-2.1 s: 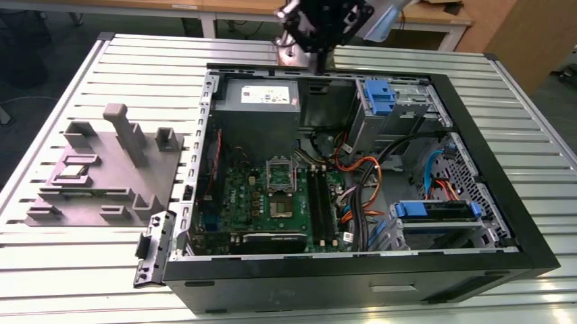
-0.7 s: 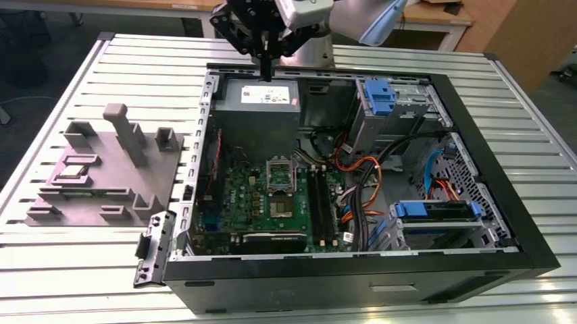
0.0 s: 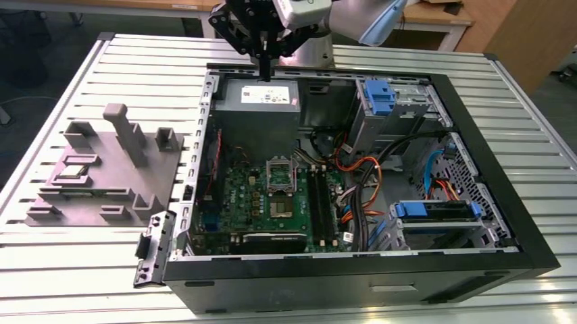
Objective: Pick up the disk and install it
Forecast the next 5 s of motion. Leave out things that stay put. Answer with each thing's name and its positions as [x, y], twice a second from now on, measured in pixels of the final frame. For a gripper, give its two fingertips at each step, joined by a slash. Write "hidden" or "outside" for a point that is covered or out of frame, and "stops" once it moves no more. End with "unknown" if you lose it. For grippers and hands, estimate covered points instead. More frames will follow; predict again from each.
gripper: [267, 78]/[266, 78] [267, 78]/[266, 78] [267, 78]/[267, 78] [267, 81]/[267, 81] [269, 82]/[268, 82] [270, 83]/[270, 83] [285, 84]/[285, 84] [297, 84]/[296, 84] [298, 80]/[297, 80] stops

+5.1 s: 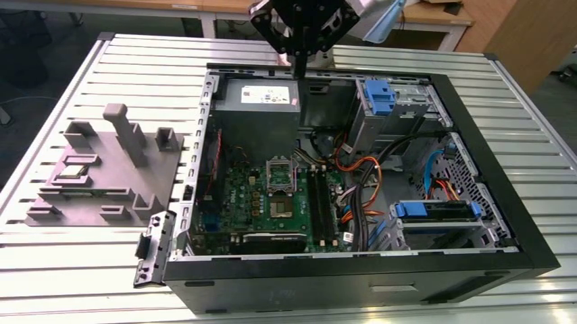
gripper: [298, 76]/[298, 76] [306, 79]/[306, 79] [320, 81]/[320, 81] [333, 84]/[333, 84] [336, 92]/[336, 92] [341, 100]/[341, 100] [353, 102]/[353, 102] [368, 103]/[368, 103] [384, 105]/[384, 105] [400, 106]/[400, 106] [410, 107]/[410, 107]

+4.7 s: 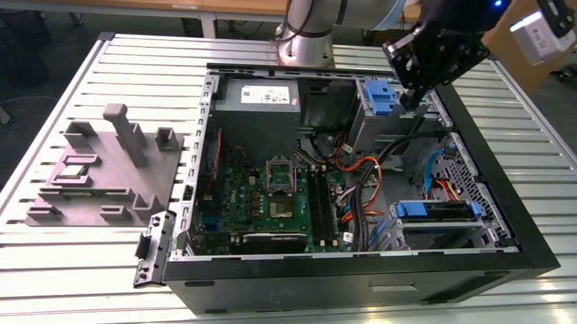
gripper: [406, 107]/[406, 107] [410, 107]/[410, 107] [410, 108]/[409, 108] [410, 109]/[410, 109] [416, 109]/[416, 109] [429, 109]/[429, 109] [439, 110]/[439, 110] stops

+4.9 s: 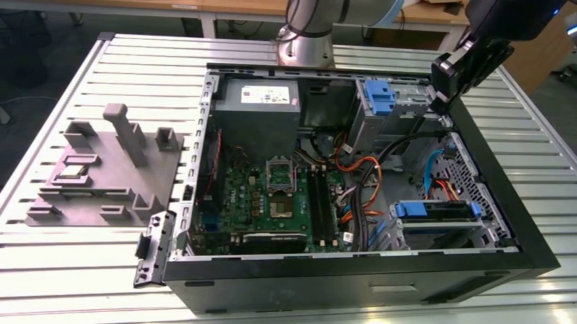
gripper: [439, 111]/[439, 111] [439, 111]/[439, 111] [439, 111]/[439, 111] [439, 113]/[439, 113] [442, 117]/[442, 117] [446, 120]/[446, 120] [446, 121]/[446, 121] stops

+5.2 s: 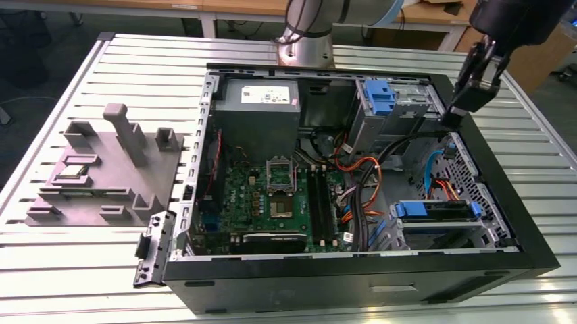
gripper: [448, 125]/[448, 125] [449, 126]/[449, 126] [449, 126]/[449, 126] [449, 126]/[449, 126] [449, 126]/[449, 126] [447, 127]/[447, 127] [447, 130]/[447, 131] [447, 133]/[447, 133] [448, 137]/[448, 137] [454, 141]/[454, 141] [456, 142]/[456, 142]

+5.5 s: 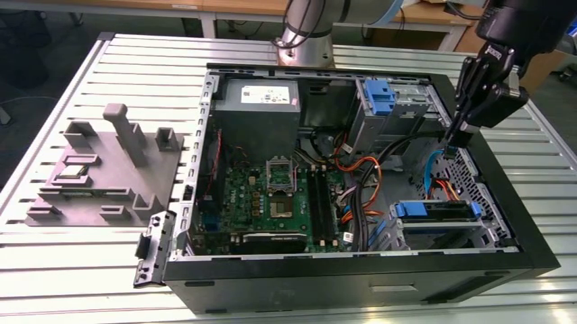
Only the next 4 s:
gripper: [454, 140]/[456, 145] [453, 142]/[455, 148] [450, 143]/[454, 151] [445, 145]/[451, 155] [447, 147]/[453, 158] [447, 151]/[451, 158] stops

